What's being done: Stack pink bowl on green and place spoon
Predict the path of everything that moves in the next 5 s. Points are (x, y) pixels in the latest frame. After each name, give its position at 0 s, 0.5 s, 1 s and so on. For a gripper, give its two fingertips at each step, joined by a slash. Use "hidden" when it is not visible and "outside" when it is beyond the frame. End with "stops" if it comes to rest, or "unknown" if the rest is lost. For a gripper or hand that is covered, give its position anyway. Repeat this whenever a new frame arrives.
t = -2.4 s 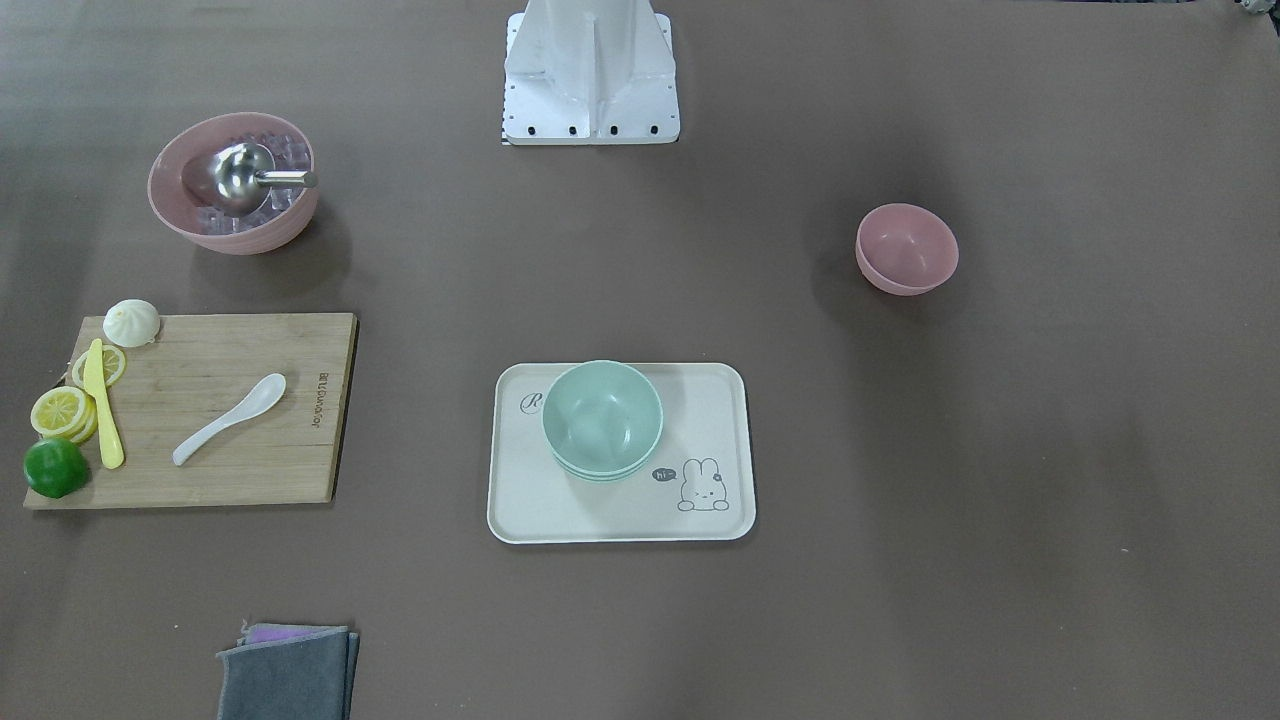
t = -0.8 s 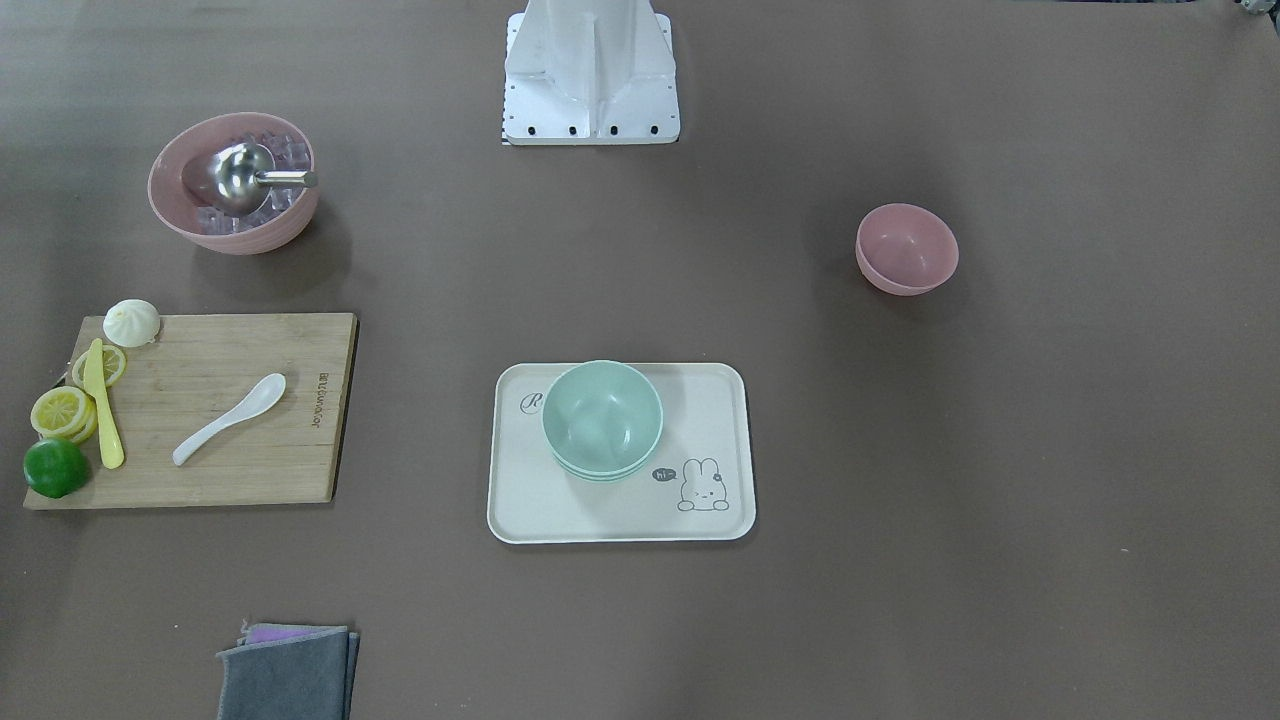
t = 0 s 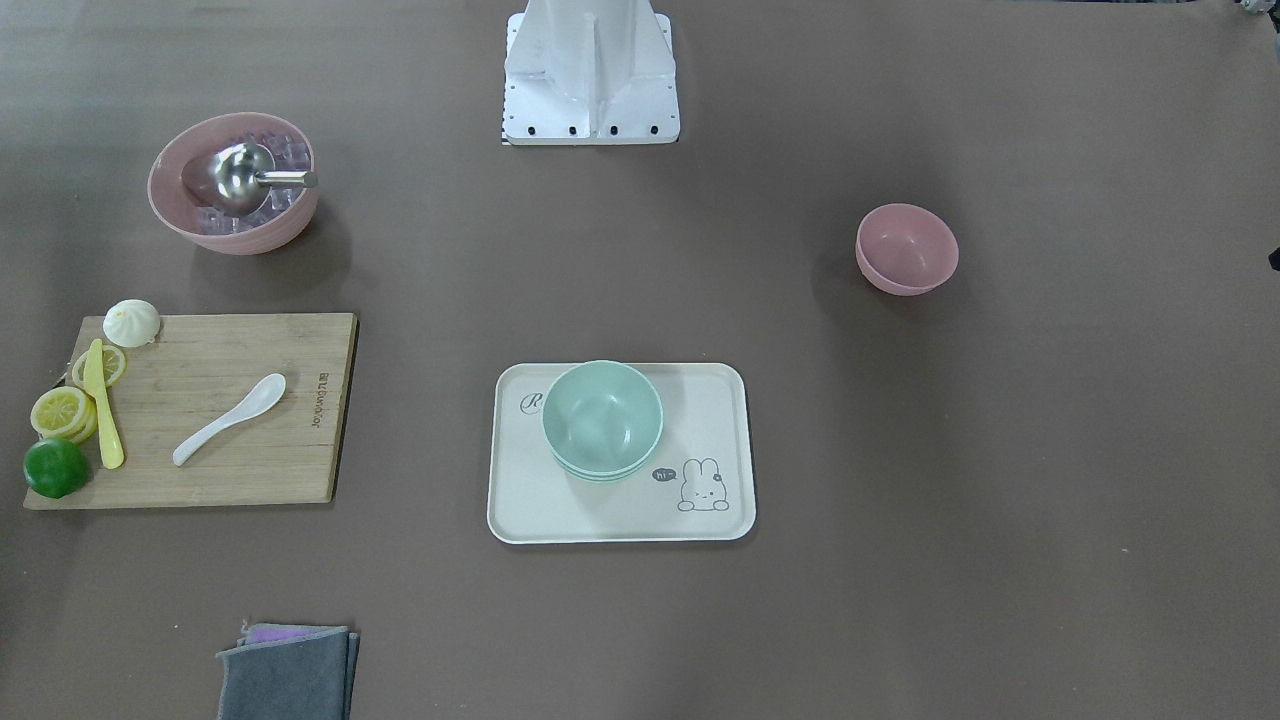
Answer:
small pink bowl: (906, 248) (906, 248) (906, 248) (906, 248) (902, 247) (898, 245) (873, 254) (813, 280) (694, 332) (624, 387) (604, 417)
robot's left gripper: outside/(1277, 268) (1206, 262)/(1142, 228) (1082, 278)/(1021, 250) (990, 276)/(938, 253) (957, 272)/(934, 262) (943, 268)/(941, 267) (924, 265)/(922, 264) (861, 301)/(859, 300) (747, 346)/(745, 345) (673, 411)/(670, 410) (662, 428)/(660, 428)
robot's right gripper: outside outside (6, 283)/outside (19, 287)/outside stops

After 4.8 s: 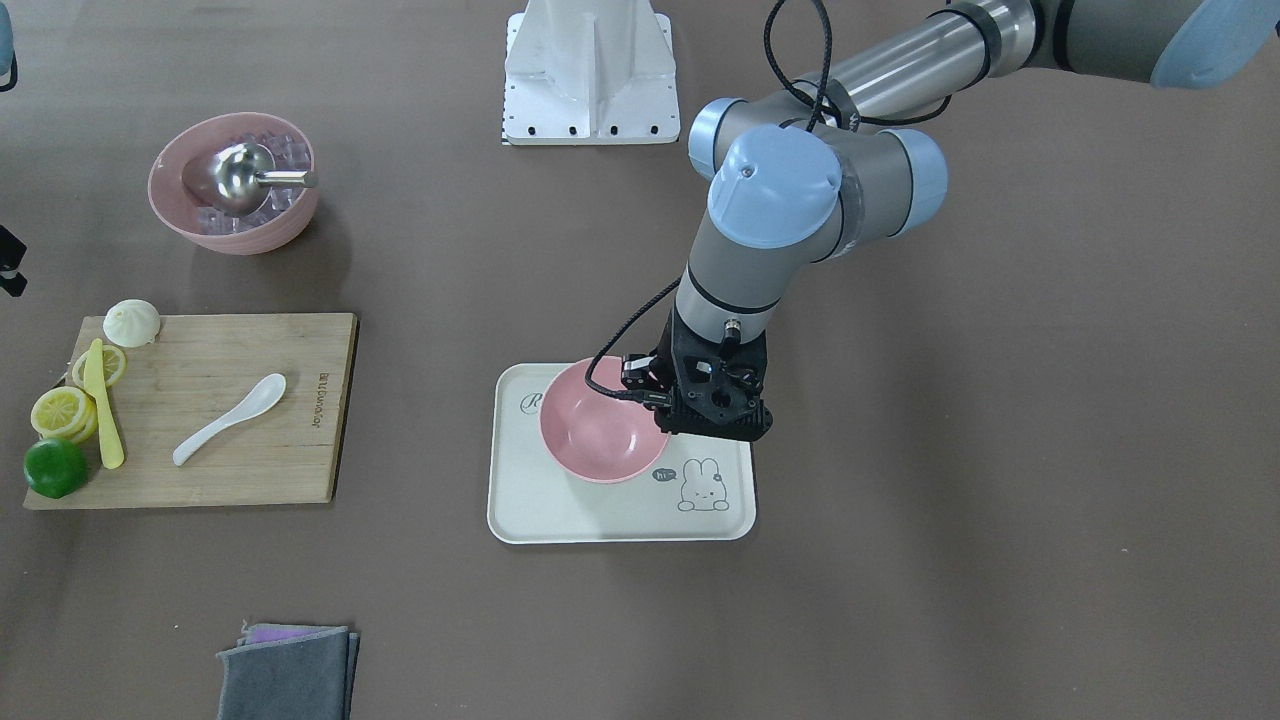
robot's left gripper: (668, 429)/(665, 429) (652, 421)/(650, 421) (656, 424)/(654, 423) (653, 422)/(650, 421) (649, 425)/(645, 425) (685, 431)/(627, 416) (845, 415)/(769, 387) (1151, 400)/(1073, 357) outside outside outside
robot's right gripper: (19, 290)/outside (19, 290)/outside (19, 290)/outside (19, 290)/outside (19, 290)/outside (24, 292)/outside (56, 300)/outside (147, 337)/(64, 334) (215, 417)/(144, 394) (229, 443)/(165, 411) (237, 440)/(196, 412)

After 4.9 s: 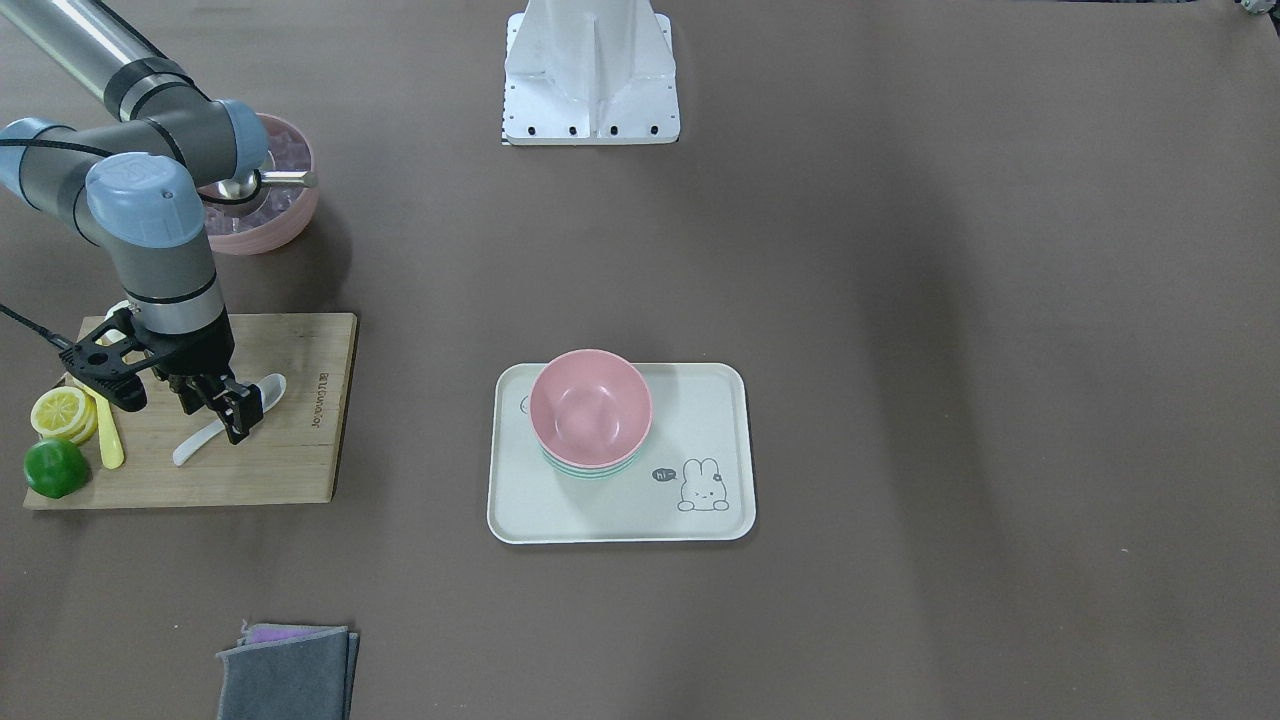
white spoon: (234, 414) (232, 416) (231, 417) (265, 422) (348, 427) (449, 425) (551, 422) (564, 425) (559, 428) stops
robot's right gripper: (242, 441)/(192, 408) (230, 440)/(200, 418) (225, 437)/(211, 427) (244, 450)/(234, 444) (345, 449)/(335, 442) (476, 451)/(465, 444) (558, 449)/(546, 442) (565, 441)/(554, 434) (557, 452)/(530, 437) (549, 470)/(477, 435) (439, 463)/(353, 439)

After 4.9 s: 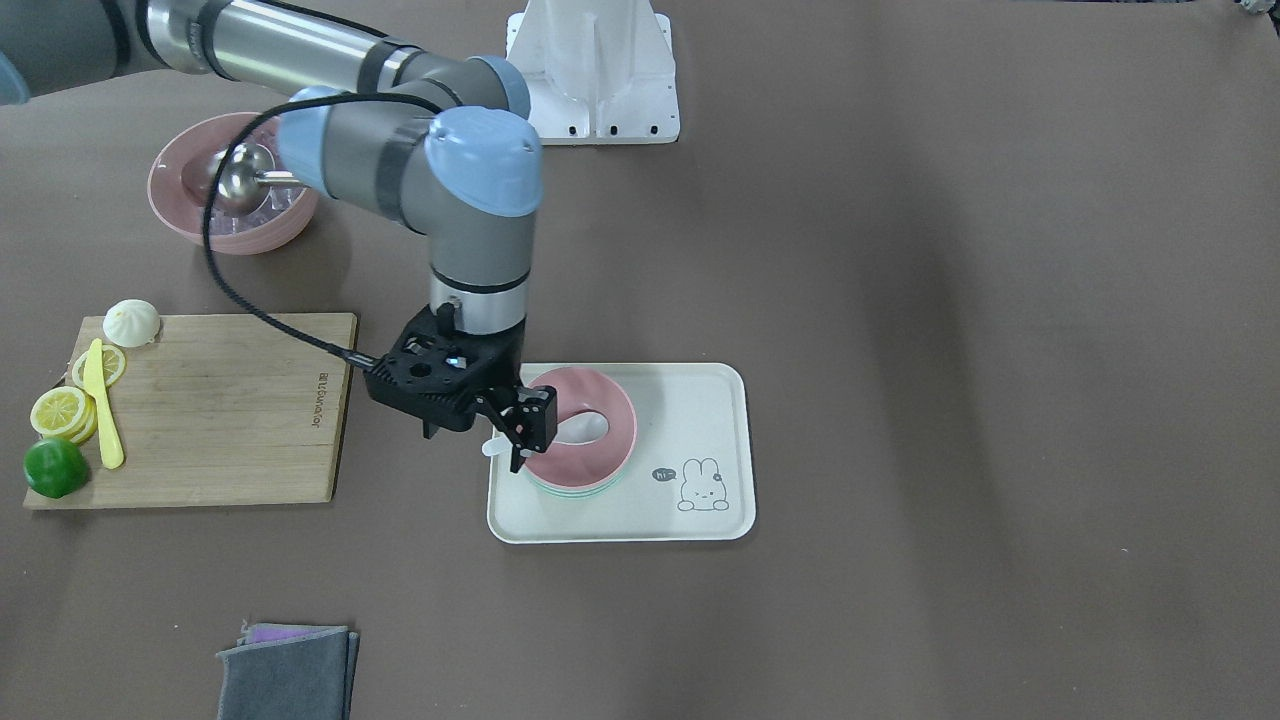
robot's left gripper: outside outside outside outside/(1274, 231) outside outside outside stops
robot's right gripper: (470, 465)/(387, 438) (290, 453)/(193, 443) (92, 412)/outside outside outside outside outside outside stops

